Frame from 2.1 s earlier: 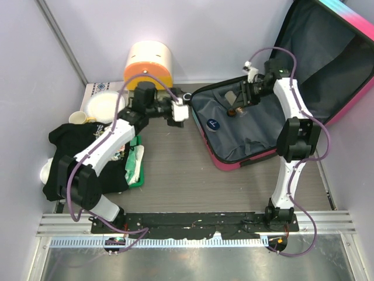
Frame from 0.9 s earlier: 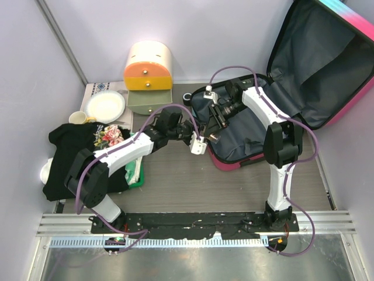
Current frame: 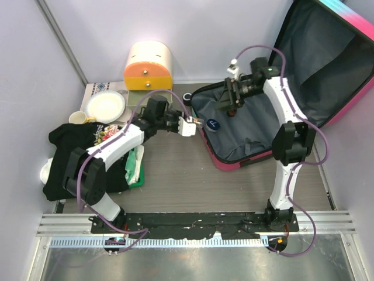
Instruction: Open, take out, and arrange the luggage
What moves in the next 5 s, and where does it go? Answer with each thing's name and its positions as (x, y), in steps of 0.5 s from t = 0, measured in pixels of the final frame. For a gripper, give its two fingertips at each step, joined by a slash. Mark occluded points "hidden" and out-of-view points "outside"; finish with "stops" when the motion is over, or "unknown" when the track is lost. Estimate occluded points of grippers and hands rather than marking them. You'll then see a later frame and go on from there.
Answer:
grey-green drawer: (150, 101) (150, 101) (150, 101) (150, 101) (150, 101) (150, 100) (152, 95) stops
robot's left gripper: (188, 116)/(187, 125) (156, 93)/(157, 100) (155, 94)/(156, 101) (152, 87)/(154, 95) (152, 105)/(152, 105) (152, 110)/(152, 110) (151, 94)/(151, 94) (147, 91)/(152, 95) (140, 86)/(148, 82) (145, 88)/(151, 82) (146, 85)/(150, 81)
robot's right gripper: (214, 109)/(221, 110) (223, 102)/(231, 106) (224, 104)/(232, 107) (224, 104)/(233, 106) (225, 104)/(233, 106) (226, 106)/(235, 108) (226, 107)/(237, 109) (227, 109)/(237, 110) (227, 109)/(237, 110) (228, 110)/(239, 111) (230, 111)/(241, 111)

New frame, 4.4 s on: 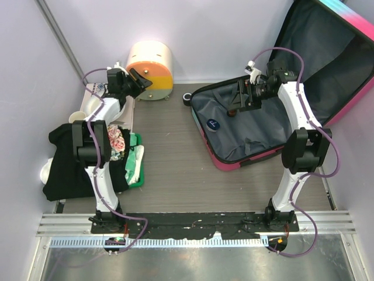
robot's left gripper: (145, 89)/(151, 82) (146, 86)/(151, 81) (148, 84)/(149, 84) (148, 93)/(148, 93) (147, 92)/(151, 85) (148, 90)/(152, 84) (148, 87)/(152, 81) (149, 86)/(152, 81) (149, 86)/(153, 81) (150, 85)/(151, 83) (149, 91)/(150, 89)

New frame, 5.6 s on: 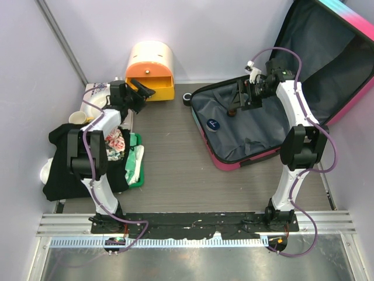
small dark brown bottle: (232, 112) (232, 112) (232, 112) (232, 112) (232, 112) (227, 106) (217, 81) (212, 92) (205, 102) (202, 106) (202, 107)
robot's left gripper: (146, 104)/(154, 91) (141, 100)/(153, 93) (134, 98)/(151, 98) (135, 100)/(151, 100) (135, 101)/(151, 101) (135, 99)/(152, 100) (160, 82)/(174, 98) (186, 91)/(197, 114) (196, 96)/(205, 119) (199, 99)/(205, 114) (200, 101)/(205, 114)
robot's right gripper: (229, 109)/(241, 110) (231, 109)/(245, 106) (225, 117)/(239, 112) (226, 113)/(239, 109) (227, 114)/(237, 111) (227, 108)/(234, 107) (218, 82)/(220, 82) (213, 94)/(212, 95) (208, 102)/(206, 103) (207, 106)/(204, 106) (206, 106)/(204, 107)

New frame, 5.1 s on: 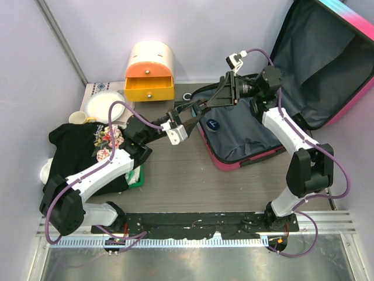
small dark brown bottle: (202, 107) (202, 108) (170, 72) hidden hidden hidden hidden (153, 81) (153, 81) hidden hidden
robot's left gripper: (200, 101)/(205, 114) (197, 102)/(202, 114) (163, 72)/(173, 76) (144, 81)/(154, 80) (146, 82)/(155, 81) (148, 85)/(157, 83) (147, 85)/(156, 83) (145, 81)/(158, 79) (146, 83)/(148, 83) (151, 90)/(151, 90) (149, 80)/(149, 80)
robot's right gripper: (206, 106)/(204, 107) (209, 95)/(206, 99) (226, 78)/(234, 82) (226, 84)/(234, 88) (230, 88)/(239, 92) (233, 89)/(242, 92) (233, 90)/(242, 94) (233, 90)/(242, 94) (233, 90)/(242, 94) (233, 90)/(242, 94) (234, 93)/(242, 97)

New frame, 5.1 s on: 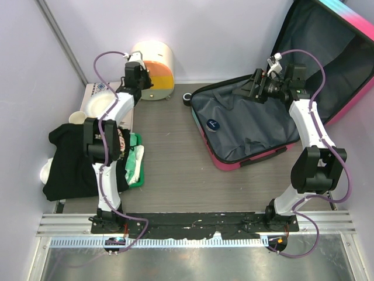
robot's left gripper: (149, 79)/(150, 79) (142, 78)/(150, 75) (143, 71)/(149, 67) (145, 72)/(151, 68) (148, 71)/(148, 70) (146, 81)/(147, 80) (142, 88)/(151, 79) (135, 89)/(150, 85) (135, 94)/(150, 91) stops
robot's right gripper: (234, 93)/(242, 97) (235, 93)/(243, 97) (235, 93)/(244, 97) (236, 92)/(245, 96) (237, 92)/(246, 96) (237, 92)/(246, 96) (234, 97)/(245, 98) (213, 125)/(226, 121) (209, 123)/(223, 126) (205, 126)/(219, 130) (206, 122)/(220, 125)

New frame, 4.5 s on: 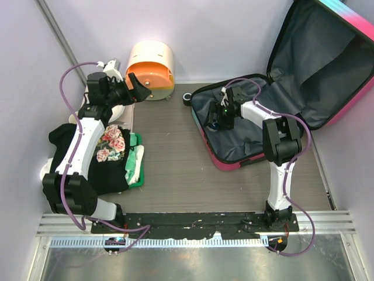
round navy blue jar: (213, 125) (213, 124) (215, 120) (210, 107) (197, 104) (192, 106) (189, 105) (181, 97) (141, 57) (139, 65) (137, 70)
robot's left gripper: (135, 94)/(150, 91) (136, 95)/(150, 91) (139, 95)/(153, 93) (154, 92)/(162, 89) (177, 100)/(184, 97) (183, 105)/(190, 103) (186, 106)/(190, 105) (177, 99)/(178, 98) (136, 58)/(139, 57) (136, 70)/(138, 69) (132, 74)/(135, 72)
robot's right gripper: (205, 126)/(219, 130) (206, 122)/(220, 125) (209, 123)/(221, 123) (210, 102)/(220, 96) (195, 110)/(202, 99) (190, 112)/(197, 100) (188, 114)/(195, 100) (190, 112)/(199, 95) (199, 102)/(212, 87) (202, 105)/(215, 91) (202, 105)/(216, 90)

